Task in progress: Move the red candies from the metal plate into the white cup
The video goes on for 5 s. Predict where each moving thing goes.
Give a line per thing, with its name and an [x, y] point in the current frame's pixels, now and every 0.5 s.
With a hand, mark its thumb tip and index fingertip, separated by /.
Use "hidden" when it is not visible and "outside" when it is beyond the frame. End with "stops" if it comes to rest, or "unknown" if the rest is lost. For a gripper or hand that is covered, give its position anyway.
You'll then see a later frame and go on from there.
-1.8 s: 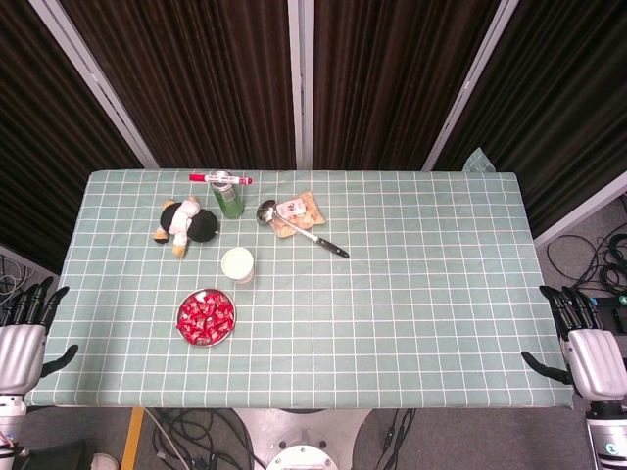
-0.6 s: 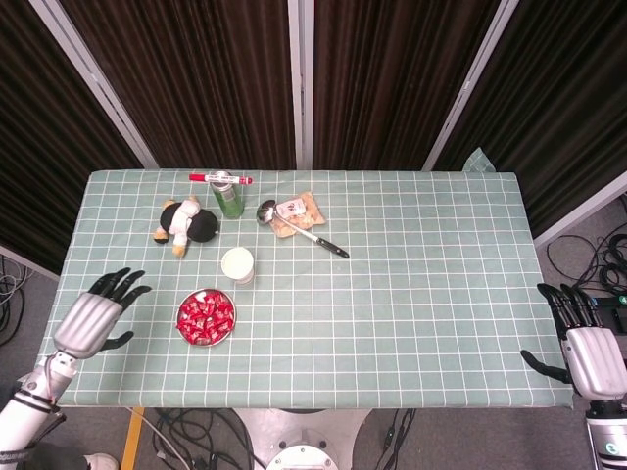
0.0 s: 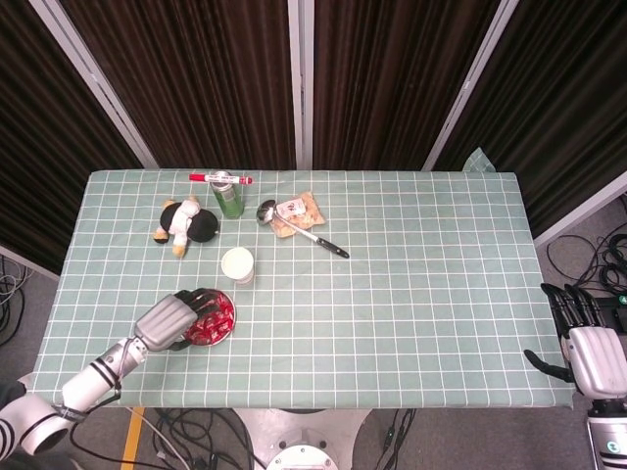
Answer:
red wrapped candy: [212, 300] hidden hidden hidden hidden [216, 284] [227, 265] [232, 265] [239, 269] stops
red wrapped candy: hidden hidden hidden hidden hidden [215, 276] [222, 266] [228, 265] hidden [231, 263] [231, 263]
left robot hand: [193, 341]/[219, 306] [199, 335]/[221, 306] [202, 331]/[218, 308] [205, 327]/[216, 309] [209, 319]/[216, 305] [221, 290]/[227, 279] [231, 272]/[236, 261] [235, 271]/[241, 258] [240, 269]/[250, 255] [210, 271]/[222, 247] [185, 318]/[199, 290]

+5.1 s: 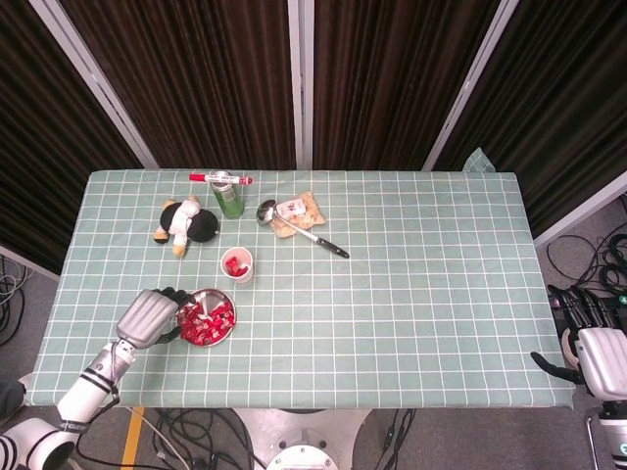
red wrapped candy: [186, 326] [186, 326] [186, 326] [186, 324] [192, 312] [214, 281] [229, 264] [241, 263] stops
left robot hand: [180, 329]/[195, 302] [179, 331]/[193, 307] [180, 328]/[193, 306] [182, 326]/[193, 307] [188, 316]/[197, 301] [210, 283]/[218, 271] [225, 266]/[232, 256] [236, 266]/[245, 256] [207, 273]/[218, 253] [185, 316]/[198, 296] [197, 354]/[212, 331]

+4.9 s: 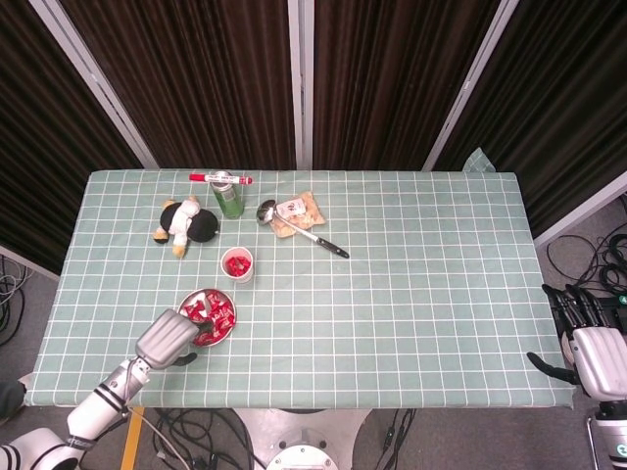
red wrapped candy: [202, 338] [202, 338] [202, 337] [201, 336] [198, 325] [210, 297] [232, 273] [237, 265] stops
left robot hand: [196, 354]/[212, 331] [199, 350]/[212, 332] [202, 346]/[211, 332] [203, 342]/[208, 332] [200, 331]/[206, 321] [212, 304]/[217, 294] [232, 281]/[239, 269] [225, 280]/[238, 262] [195, 312]/[206, 290] [197, 323]/[206, 305] [197, 319]/[203, 306]

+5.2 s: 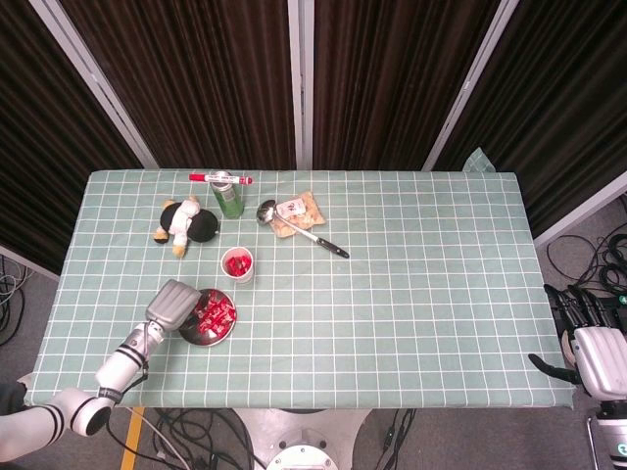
red wrapped candy: [200, 312] [200, 310] [210, 283] [231, 262] [236, 264] stops
red wrapped candy: hidden hidden [194, 305] [195, 301] [195, 301] [195, 301] [196, 301] [194, 305] [193, 306] [193, 301] [217, 269]
left robot hand: [197, 317]/[202, 306] [196, 315]/[201, 304] [207, 288]/[211, 275] [231, 271]/[236, 258] [226, 270]/[236, 244] [191, 298]/[198, 284] [193, 310]/[204, 292] [186, 314]/[196, 297] [187, 310]/[193, 298] [188, 305]/[193, 294] [213, 274]/[217, 264]

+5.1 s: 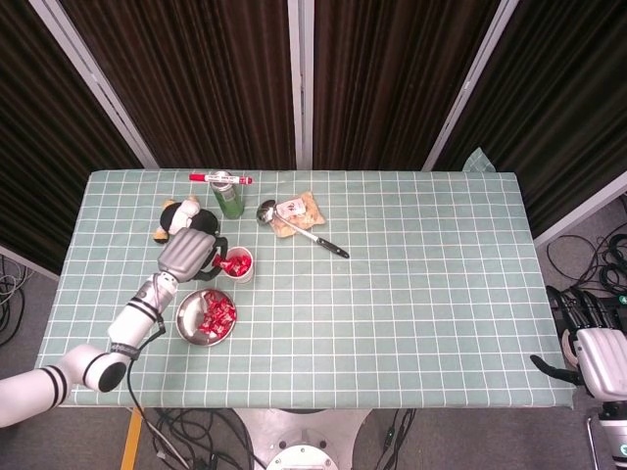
red wrapped candy: [221, 262] [231, 258] stops
left robot hand: [218, 268]/[222, 258] [227, 269]/[240, 249] [193, 285]/[204, 258] [190, 325]/[200, 306] [206, 337]/[213, 320] [198, 335]/[209, 320] [192, 331]/[204, 320] [191, 328]/[202, 316] [191, 324]/[200, 311] [197, 324]/[210, 312] [195, 324]/[209, 314]

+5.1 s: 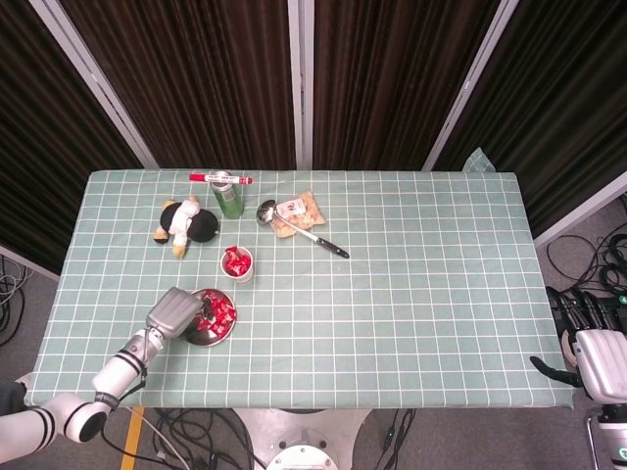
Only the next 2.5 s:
red wrapped candy: [202, 322] [202, 323] [199, 315] [210, 276] [230, 264] [235, 263]
left robot hand: [195, 324]/[209, 314] [196, 325]/[206, 315] [193, 319]/[202, 307] [204, 281]/[210, 269] [223, 270]/[232, 256] [222, 264]/[232, 249]

